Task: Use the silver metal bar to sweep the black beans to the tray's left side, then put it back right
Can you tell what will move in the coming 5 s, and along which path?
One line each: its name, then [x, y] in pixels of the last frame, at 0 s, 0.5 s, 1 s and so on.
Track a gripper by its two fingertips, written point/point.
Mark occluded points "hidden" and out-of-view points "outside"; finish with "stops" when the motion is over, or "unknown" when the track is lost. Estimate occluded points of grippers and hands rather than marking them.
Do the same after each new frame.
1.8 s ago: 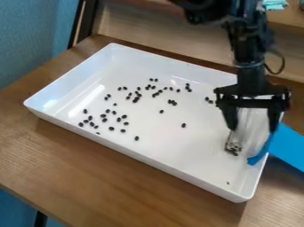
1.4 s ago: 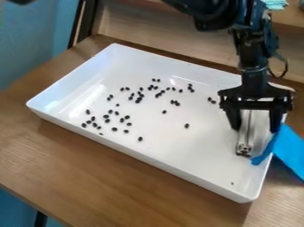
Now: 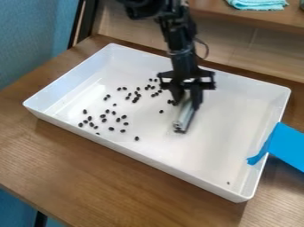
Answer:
silver metal bar: [187, 110] [156, 99] [125, 88] [143, 80] [190, 83] [203, 97] [195, 96] [178, 94] [162, 92] [140, 90] [115, 86]
black beans: [132, 104] [130, 104] [128, 103] [127, 103] [127, 103] [127, 103] [127, 103] [126, 103] [125, 103] [117, 102] [106, 100]
black robot gripper: [177, 104]/[196, 109] [148, 93]/[166, 98] [120, 83]/[136, 86] [136, 76]/[154, 80] [182, 81]/[200, 83] [194, 97]/[212, 99] [186, 95]/[203, 98] [170, 92]/[187, 95] [155, 89]/[171, 92] [134, 86]/[149, 89] [109, 81]/[125, 85]

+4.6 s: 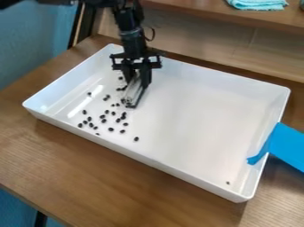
silver metal bar: [135, 89] [110, 85] [96, 82] [115, 70] [141, 81] [146, 103] [147, 119] [140, 124] [120, 117] [100, 111] [76, 104]
black beans: [115, 101] [104, 100] [97, 100] [97, 100] [97, 100] [97, 100] [97, 100] [96, 100] [90, 99] [85, 98] [75, 96]
black robot gripper: [130, 85]/[145, 88] [104, 80]/[120, 84] [91, 78]/[106, 82] [109, 66]/[126, 70] [135, 77]/[153, 80] [139, 97]/[157, 101] [140, 113]/[158, 118] [133, 118]/[151, 123] [114, 111]/[131, 117] [95, 104]/[111, 111] [71, 99]/[86, 107]

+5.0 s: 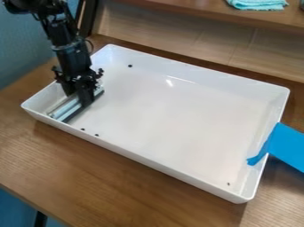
silver metal bar: [76, 104] [75, 99] [89, 100] [117, 112] [113, 117] [99, 112] [80, 105] [74, 98] [136, 90] [204, 94] [228, 122]
black robot gripper: [71, 99]/[86, 107] [71, 93]/[87, 100] [84, 93]/[101, 100] [111, 105]/[128, 111] [107, 111]/[124, 116] [91, 104]/[109, 110] [73, 96]/[90, 103] [68, 90]/[85, 96] [128, 86]/[147, 89] [195, 92]/[215, 95] [215, 122]/[240, 125]

